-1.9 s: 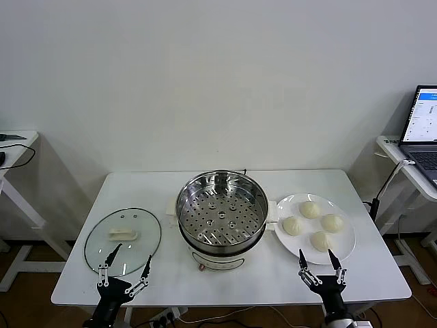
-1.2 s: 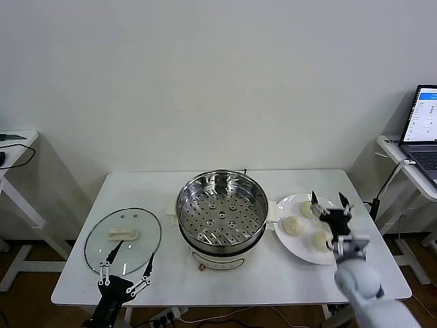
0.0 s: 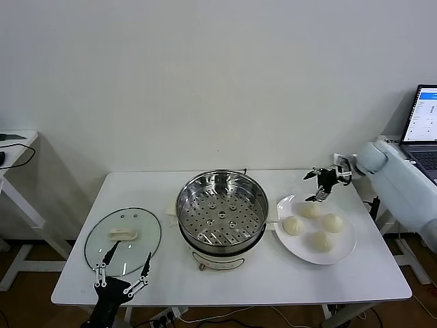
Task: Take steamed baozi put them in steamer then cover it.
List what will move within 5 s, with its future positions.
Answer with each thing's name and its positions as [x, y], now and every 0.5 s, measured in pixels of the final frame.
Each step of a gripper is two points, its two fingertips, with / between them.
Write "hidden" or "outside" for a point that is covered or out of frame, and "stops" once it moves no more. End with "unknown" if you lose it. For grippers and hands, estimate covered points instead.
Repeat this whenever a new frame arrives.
white baozi: [310, 209] [310, 209] [310, 209] [309, 209] [297, 184] [275, 174] [237, 187] [221, 195] [219, 200] stops
robot's left gripper: [117, 243]/[150, 255] [117, 248]/[149, 259] [115, 249]/[148, 260] [112, 251]/[145, 260] [112, 248]/[145, 258] stops
robot's right gripper: [309, 184]/[312, 205] [311, 193]/[318, 213] [310, 201]/[317, 220] [311, 204]/[316, 219] [302, 184]/[310, 199] [248, 160]/[266, 170] [216, 190]/[237, 194] [212, 196]/[233, 200] [214, 193]/[238, 199] [240, 168]/[261, 184] [291, 187]/[303, 209]

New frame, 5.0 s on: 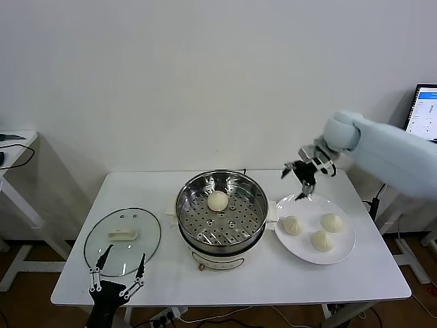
white baozi: [293, 225] [293, 225] [293, 225] [290, 210] [278, 191] [236, 191] [205, 211] [197, 223] stops
robot's left gripper: [110, 247]/[144, 256] [108, 247]/[142, 255] [106, 249]/[141, 257] [104, 247]/[139, 255] [105, 242]/[140, 250] [104, 239]/[139, 246] [102, 239]/[137, 246] [101, 240]/[136, 246] [99, 238]/[134, 245] [102, 238]/[138, 245] [99, 240]/[135, 247]
robot's right gripper: [291, 187]/[303, 209] [298, 207]/[305, 229] [297, 216]/[302, 237] [297, 214]/[302, 230] [273, 173]/[282, 190] [227, 190]/[238, 207] [202, 205]/[213, 223] [199, 213]/[209, 230] [200, 205]/[212, 228] [260, 176]/[270, 200] [320, 210]/[331, 233]

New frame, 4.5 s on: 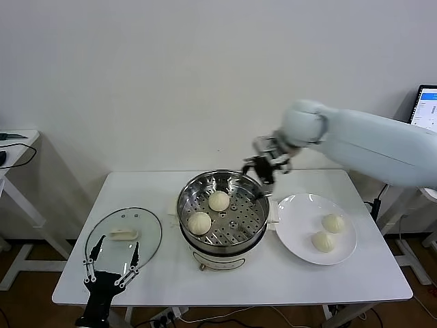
white baozi: [322, 241] [322, 241] [322, 241] [317, 235] [291, 207] [265, 178] [239, 206] [234, 226] [233, 233] stops
robot's left gripper: [102, 238]/[138, 245] [99, 240]/[135, 247] stops
robot's right gripper: [260, 176]/[270, 200] [320, 210]/[331, 233] [330, 230]/[341, 253] [325, 231]/[335, 253] [316, 216]/[324, 233] [256, 172]/[274, 186] [227, 206]/[250, 208] [227, 228]/[250, 226] [225, 236]/[248, 233] [221, 233]/[249, 228] [247, 172]/[271, 187]

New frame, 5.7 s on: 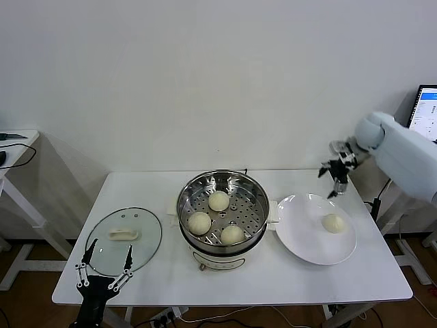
white baozi: [333, 223] [333, 223] [333, 223] [335, 219] [311, 199] [272, 180] [249, 198] [247, 207] [249, 210] stops
robot's left gripper: [95, 241]/[131, 247] [94, 243]/[130, 249] [97, 246]/[133, 252] [97, 246]/[132, 251] [99, 242]/[135, 249] [99, 238]/[135, 245] [96, 236]/[133, 242] [94, 237]/[130, 243] [92, 238]/[129, 244] [90, 237]/[126, 242] [85, 235]/[122, 240]
robot's right gripper: [325, 180]/[333, 201] [334, 204]/[340, 225] [334, 213]/[340, 234] [335, 216]/[339, 231] [320, 188]/[326, 203] [265, 175]/[274, 190] [246, 193]/[256, 208] [246, 200]/[256, 215] [248, 203]/[257, 218] [243, 201]/[256, 223] [222, 187]/[233, 212]

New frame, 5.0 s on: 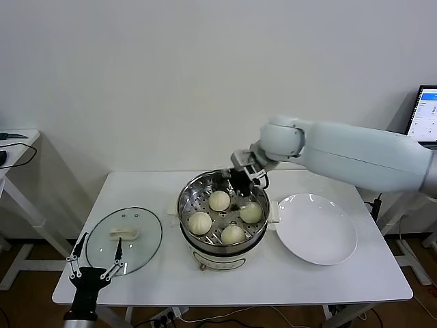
glass lid with white handle: [123, 241] [123, 241] [123, 241] [123, 241] [123, 241] [123, 241] [123, 241] [123, 241] [123, 241] [141, 231] [172, 214]
robot's left gripper: [85, 235]/[122, 240] [80, 226]/[117, 232] [85, 225]/[116, 234] [95, 244]/[112, 258] [109, 238]/[119, 252] [116, 225]/[124, 240] [115, 217]/[123, 232] [115, 215]/[123, 229] [120, 221]/[123, 226] [107, 213]/[109, 215] [97, 160]/[99, 163]
robot's right gripper: [222, 187]/[233, 212] [232, 119]/[219, 145] [299, 142]/[273, 152] [316, 183]/[289, 187] [319, 199]/[292, 202] [321, 205]/[294, 207] [321, 207]/[294, 209] [321, 208]/[294, 210] [322, 207]/[295, 209] [324, 206]/[296, 208] [330, 206]/[302, 207]

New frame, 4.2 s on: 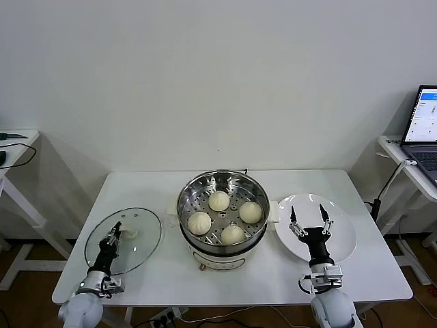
glass lid with white handle: [123, 241] [153, 224] [184, 208] [214, 191] [218, 196] [221, 201] [223, 206] stops
robot's left gripper: [121, 222]/[122, 224] [88, 193]/[90, 195] [132, 155]/[135, 157] [203, 164]/[204, 167] [223, 175]/[224, 178] [226, 181]/[226, 183] [226, 182]/[225, 185] [226, 182]/[226, 185] [225, 182]/[225, 185] [224, 185]/[224, 187] [224, 179]/[224, 192]
robot's right gripper: [323, 206]/[295, 208] [325, 206]/[298, 207] [336, 208]/[308, 209] [343, 212]/[314, 211] [344, 214]/[316, 213] [345, 214]/[316, 213] [344, 215]/[316, 213] [343, 217]/[314, 216] stops

